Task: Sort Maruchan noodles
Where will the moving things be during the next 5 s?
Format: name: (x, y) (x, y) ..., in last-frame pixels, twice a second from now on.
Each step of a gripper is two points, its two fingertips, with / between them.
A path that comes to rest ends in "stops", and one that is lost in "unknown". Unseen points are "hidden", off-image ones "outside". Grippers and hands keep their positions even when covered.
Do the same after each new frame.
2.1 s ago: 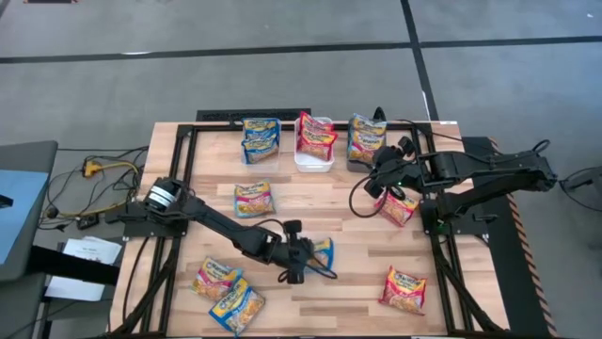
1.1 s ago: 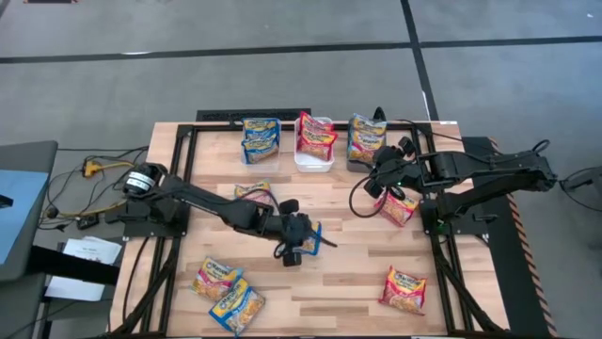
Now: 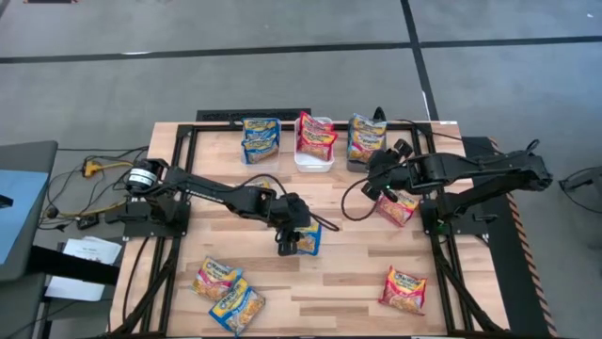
dark blue noodle packet: (302, 237) (302, 237) (305, 237) (306, 234) (298, 233) (296, 227) (294, 216) (276, 171) (269, 161) (263, 151) (260, 149)
robot's left gripper: (304, 226)/(304, 236) (304, 228)/(304, 237) (301, 234)/(302, 243) (300, 234)/(300, 237) (299, 232)/(299, 232) (298, 226)/(298, 226) (296, 216)/(296, 216) (276, 173)/(276, 173) (266, 140)/(266, 140) (263, 139)/(263, 139) (260, 142)/(260, 142)

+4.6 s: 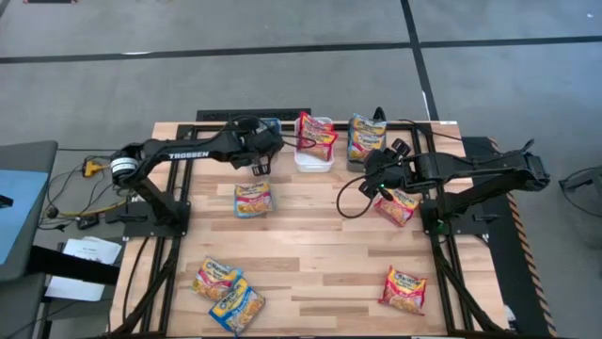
robot's left gripper: (261, 141)/(261, 141) (261, 142)/(261, 142) (264, 145)/(264, 146) (263, 139)/(266, 146) (262, 156)/(265, 162) (257, 153)/(260, 159) (260, 161)/(263, 166) (261, 149)/(264, 155) (256, 162)/(258, 167) (246, 185)/(248, 190) (248, 194)/(250, 200)
robot's right gripper: (365, 165)/(374, 154) (365, 166)/(374, 154) (365, 166)/(374, 154) (365, 166)/(374, 154) (365, 166)/(374, 154) (365, 166)/(374, 154) (365, 166)/(374, 154) (365, 166)/(374, 154) (382, 184)/(391, 174) (396, 203)/(406, 194) (399, 213)/(409, 206)

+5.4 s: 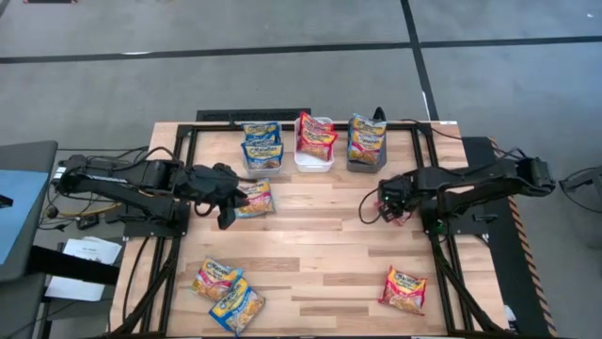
red noodle packet: (397, 205) (394, 203) (385, 199) (365, 182) (341, 145) (325, 121) (319, 126) (317, 142) (315, 150) stops
robot's right gripper: (393, 211)/(404, 205) (394, 208)/(399, 206) (392, 203)/(392, 203) (371, 191)/(372, 191) (345, 150)/(345, 150) (331, 118)/(331, 118) (320, 131)/(320, 130) (318, 145)/(318, 145) (321, 149)/(321, 148) (318, 151)/(322, 143) (322, 151)/(327, 141)

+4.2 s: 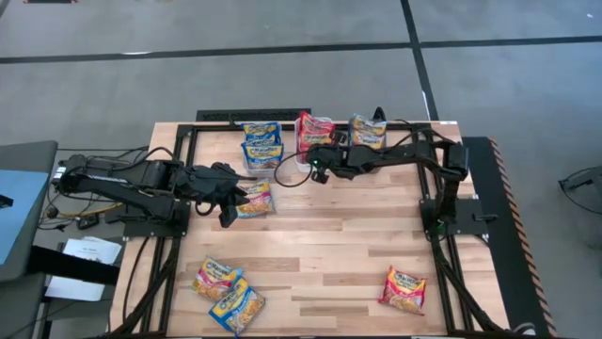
light blue noodle packet: (254, 199) (254, 199) (254, 199) (254, 199) (254, 199) (254, 199) (256, 199) (261, 198) (262, 209) (277, 205) (287, 200)
robot's left gripper: (248, 195)/(250, 201) (247, 195)/(249, 201) (245, 194)/(248, 199) (243, 179)/(247, 189) (244, 187)/(249, 196) (249, 190)/(254, 199) (252, 197)/(257, 207) (253, 204)/(256, 209) (262, 212)/(262, 212) (278, 208)/(278, 208) (286, 201)/(286, 201)
robot's right gripper: (321, 151)/(322, 147) (321, 151)/(325, 142) (324, 149)/(328, 139) (334, 136)/(340, 126) (357, 127)/(366, 116) (356, 131)/(363, 120) (356, 131)/(364, 121) (356, 131)/(364, 121) (353, 135)/(361, 125) (345, 170)/(349, 160) (350, 198)/(354, 189)

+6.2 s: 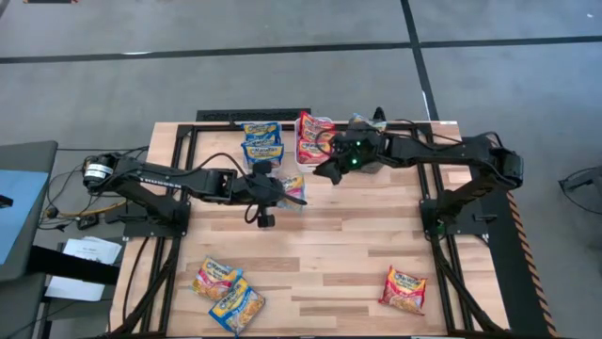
light blue noodle packet: (287, 192) (289, 187) (295, 186) (298, 186) (299, 186) (301, 186) (303, 190) (306, 191) (325, 167) (348, 147) (363, 145)
robot's left gripper: (285, 193)/(285, 193) (287, 188)/(287, 188) (294, 185)/(294, 185) (297, 184)/(297, 184) (298, 183)/(298, 183) (299, 183)/(299, 183) (300, 186)/(301, 188) (299, 179)/(301, 190) (297, 176)/(299, 186) (293, 172)/(295, 182) (293, 172)/(295, 182)
robot's right gripper: (313, 172)/(316, 168) (313, 170)/(318, 167) (309, 171)/(314, 169) (306, 173)/(311, 172) (307, 175)/(312, 174) (308, 177)/(310, 176) (309, 177)/(309, 176) (312, 178)/(312, 178) (322, 166)/(322, 166) (359, 134)/(359, 134) (369, 134)/(369, 134)

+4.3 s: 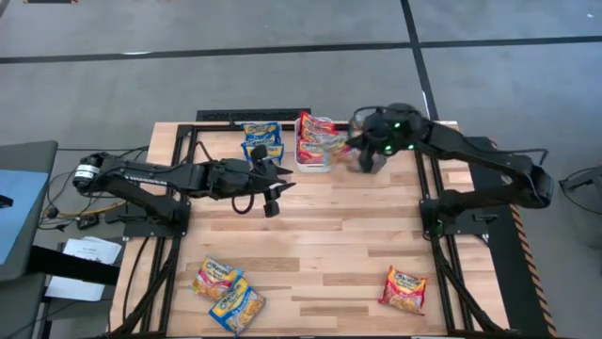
light blue noodle packet: (339, 149) (363, 143) (362, 147) (361, 148) (361, 150) (361, 152) (361, 153) (362, 153) (365, 154) stops
robot's right gripper: (345, 143)/(345, 143) (371, 132)/(371, 132) (364, 136)/(364, 136) (364, 137)/(366, 134) (371, 143)/(376, 135) (380, 153)/(387, 147) (373, 164)/(380, 157) (372, 162)/(378, 156) (379, 162)/(387, 156) (362, 145)/(370, 139) (373, 151)/(380, 146)

